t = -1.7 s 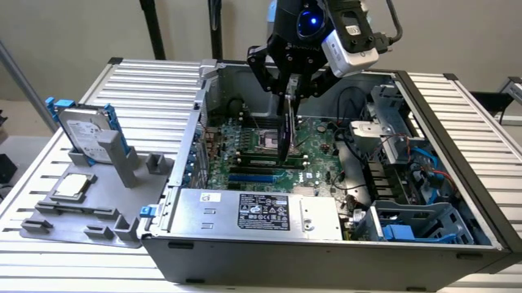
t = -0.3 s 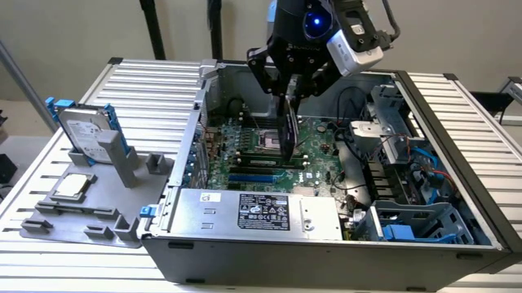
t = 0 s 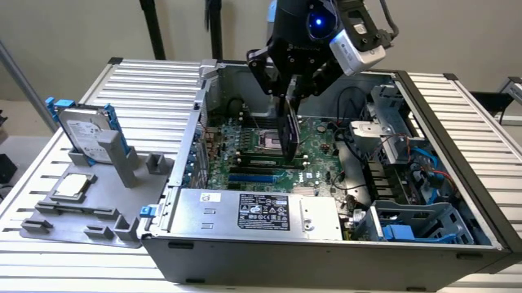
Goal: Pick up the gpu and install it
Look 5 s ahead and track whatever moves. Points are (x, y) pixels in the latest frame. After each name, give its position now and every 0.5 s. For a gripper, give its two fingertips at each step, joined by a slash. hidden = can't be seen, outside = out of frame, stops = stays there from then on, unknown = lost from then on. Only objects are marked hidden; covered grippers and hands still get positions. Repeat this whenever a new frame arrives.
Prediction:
graphics card: (286, 124) (286, 124) (286, 124) (285, 125) (285, 126) (284, 127) (283, 128) (282, 130) stops
gripper: (291, 113)/(281, 113) (291, 113)/(280, 114) (290, 114)/(280, 115) (290, 115)/(280, 117) (289, 116)/(280, 119) (289, 118)/(280, 121) (288, 121)/(280, 125) (288, 124)/(280, 128) (287, 127)/(281, 132) (286, 129)/(281, 135) (286, 131)/(281, 137)

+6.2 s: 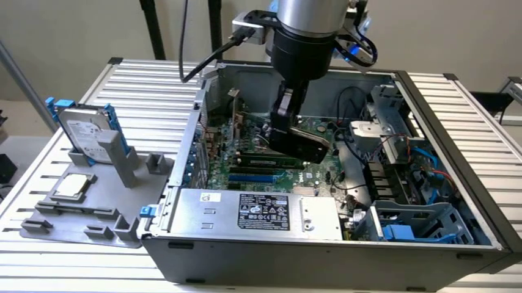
graphics card: (279, 136) (277, 138) (275, 141) (271, 143) (265, 146) (259, 150) (253, 153) (250, 156) (249, 158) stops
gripper: (285, 132)/(282, 138) (284, 132)/(282, 139) (283, 135)/(282, 142) (279, 139)/(279, 146) (273, 142)/(272, 149) (265, 146)/(264, 153) (258, 149)/(257, 156) (256, 152)/(255, 159) (256, 155)/(256, 162) stops

